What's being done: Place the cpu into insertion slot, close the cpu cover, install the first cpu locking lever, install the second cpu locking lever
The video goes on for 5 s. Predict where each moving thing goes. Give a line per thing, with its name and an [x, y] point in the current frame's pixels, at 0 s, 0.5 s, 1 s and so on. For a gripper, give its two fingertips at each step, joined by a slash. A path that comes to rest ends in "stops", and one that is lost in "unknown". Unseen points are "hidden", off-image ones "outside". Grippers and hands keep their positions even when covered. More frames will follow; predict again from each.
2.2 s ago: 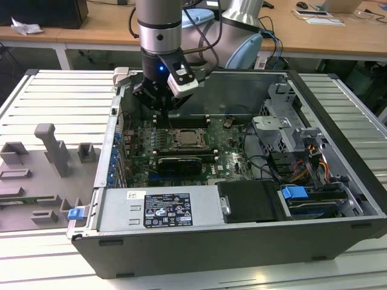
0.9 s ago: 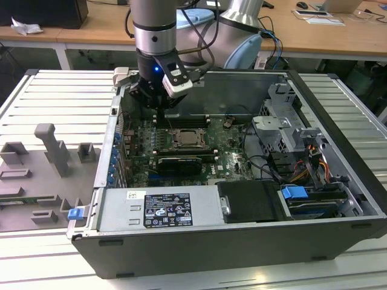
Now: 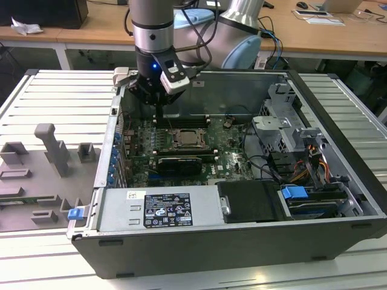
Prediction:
first metal cpu locking lever: [171, 124] [179, 123] [182, 123] [182, 123] [182, 123] [182, 123] [182, 123] [182, 123] [182, 124] stops
gripper: [164, 124]/[164, 124] [175, 122]/[175, 122] [183, 122]/[183, 122] [186, 122]/[186, 123] [186, 123]/[185, 123] [186, 124]/[186, 124] [186, 124]/[186, 124] [189, 125]/[189, 125] [191, 125]/[190, 125] [193, 126]/[193, 127] [195, 127]/[195, 127]

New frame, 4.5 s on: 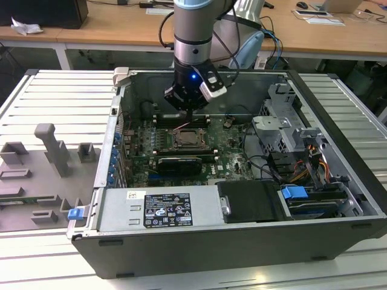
gripper: [193, 126]/[193, 127] [195, 127]/[195, 127] [196, 128]/[196, 128] [197, 130]/[197, 130] [197, 131]/[197, 131] stops

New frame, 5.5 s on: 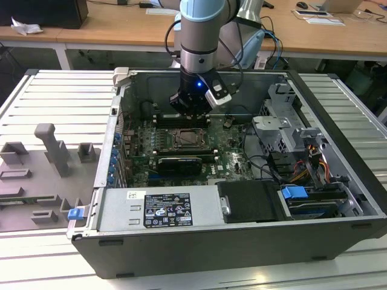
gripper: [198, 131]/[198, 131] [198, 130]/[198, 130] [199, 131]/[198, 131] [199, 132]/[199, 132] [199, 134]/[199, 134] [199, 134]/[199, 134] [199, 132]/[199, 132] [200, 128]/[200, 128] [201, 140]/[201, 140] [202, 144]/[201, 144] [202, 149]/[202, 149]

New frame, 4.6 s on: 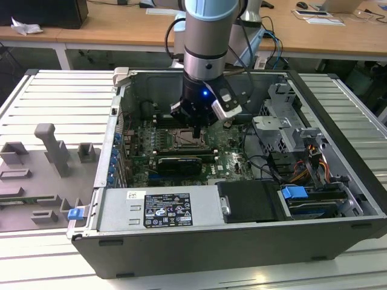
gripper: [202, 145]/[201, 145] [202, 150]/[201, 150] [192, 152]/[192, 152] [188, 154]/[188, 154] [185, 154]/[185, 154] [183, 155]/[183, 155] [183, 155]/[183, 155] [183, 157]/[183, 157] [182, 158]/[181, 158] stops

